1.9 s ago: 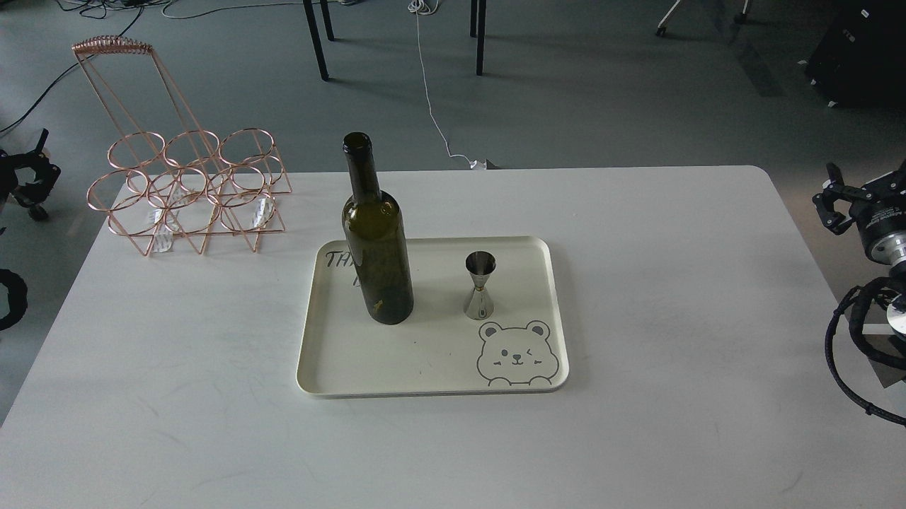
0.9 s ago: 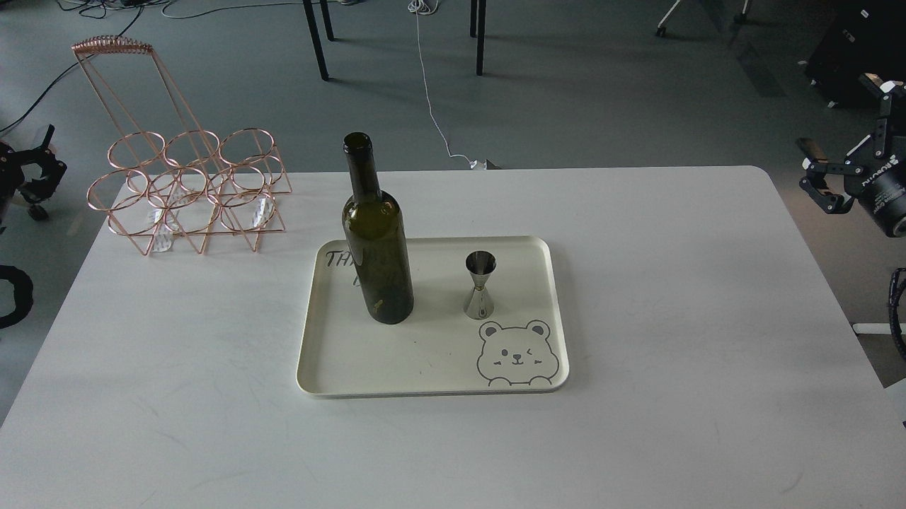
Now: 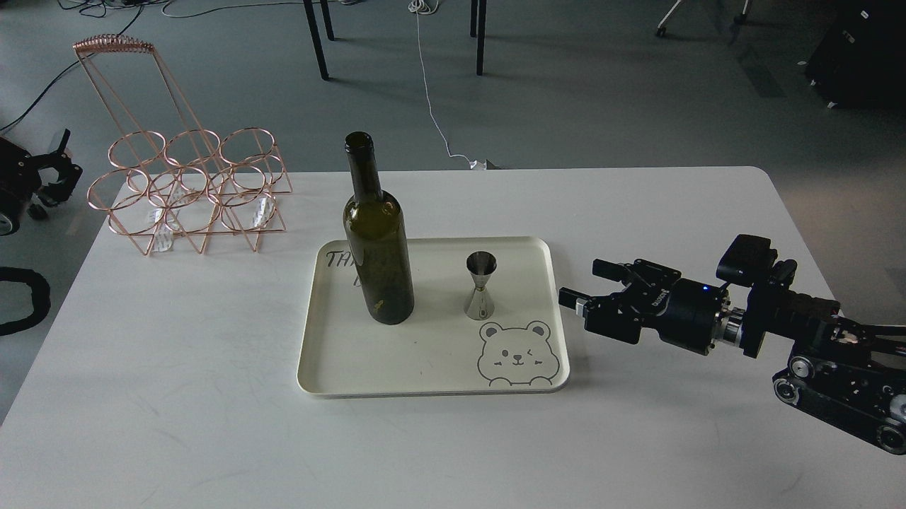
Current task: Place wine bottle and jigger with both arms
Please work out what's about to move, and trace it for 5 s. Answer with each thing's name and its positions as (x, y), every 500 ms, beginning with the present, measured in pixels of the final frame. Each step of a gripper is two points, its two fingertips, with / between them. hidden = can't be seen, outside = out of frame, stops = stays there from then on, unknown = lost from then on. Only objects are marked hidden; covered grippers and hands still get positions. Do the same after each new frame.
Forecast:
steel jigger: (480, 286) (480, 286) (480, 286) (480, 284) (480, 283) (492, 256) (603, 188) (729, 227) (739, 254) (738, 273) (734, 277)
robot's left gripper: outside/(58, 129) outside/(54, 126) outside/(51, 126) outside/(50, 126) outside/(53, 126) outside/(48, 124) outside/(45, 121) outside/(49, 120) outside/(48, 113) stops
robot's right gripper: (562, 295)/(592, 269) (516, 301)/(544, 271) (475, 300)/(499, 269) (465, 294)/(482, 273) (470, 285)/(475, 279) (466, 263)/(467, 261) (608, 168)/(610, 166) (730, 230)/(732, 230) (739, 256)/(744, 256) (728, 264)/(741, 264) (715, 271)/(749, 271)

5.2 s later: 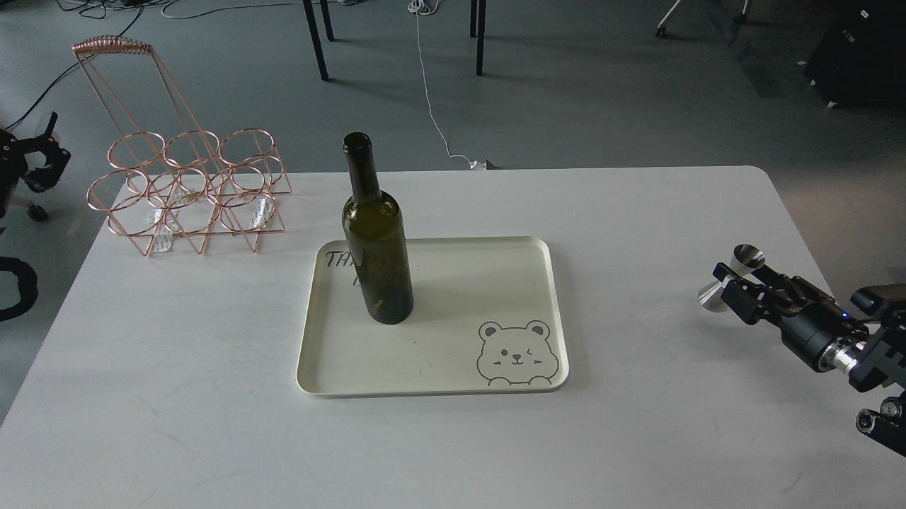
dark green wine bottle: (377, 238) (377, 238) (377, 238) (377, 238) (377, 238) (377, 238) (377, 238) (377, 238) (376, 237) (356, 219) (244, 121)
robot's left gripper: outside/(45, 112) outside/(41, 109) outside/(33, 64) (86, 11)/(106, 78) (226, 111)/(193, 118) (312, 185)/(274, 148) (371, 191)/(337, 157) (381, 171)/(359, 152) (379, 165)/(367, 155) (358, 127)/(350, 120) outside
robot's right gripper: (717, 269)/(752, 268) (762, 269)/(802, 266) (837, 43)/(876, 55) outside/(882, 10) outside/(879, 75) outside/(877, 74) outside/(885, 69) outside/(887, 63) outside/(888, 62) outside/(891, 58) outside/(898, 53)

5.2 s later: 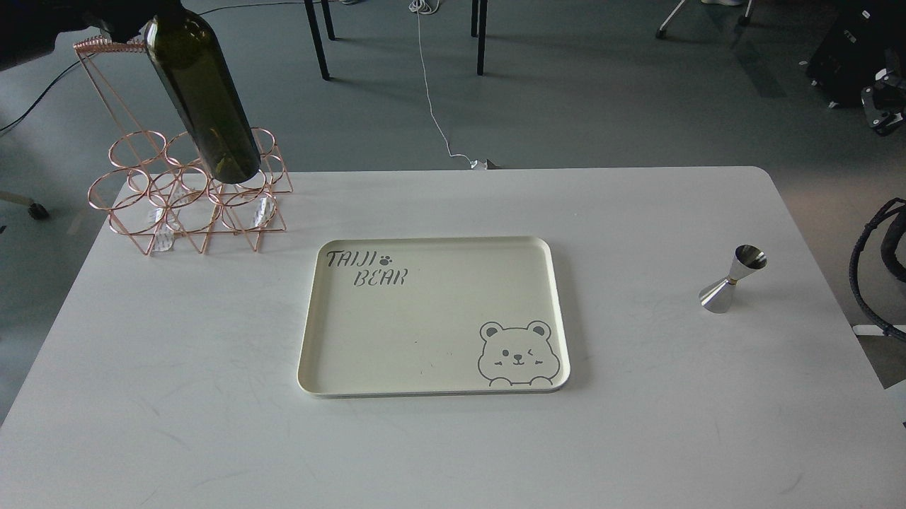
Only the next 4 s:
dark green wine bottle: (195, 78) (198, 98) (209, 115) (215, 130) (223, 147) (223, 159) stops
robot's left gripper: outside outside (179, 4)/outside (198, 44)/(184, 37) (211, 63)/(194, 56) (215, 81)/(182, 68) outside outside outside
robot's right gripper: outside/(899, 46) outside/(898, 47) outside/(898, 47) outside/(895, 49) outside/(896, 50) outside/(896, 51) outside/(896, 50) outside/(897, 48) outside

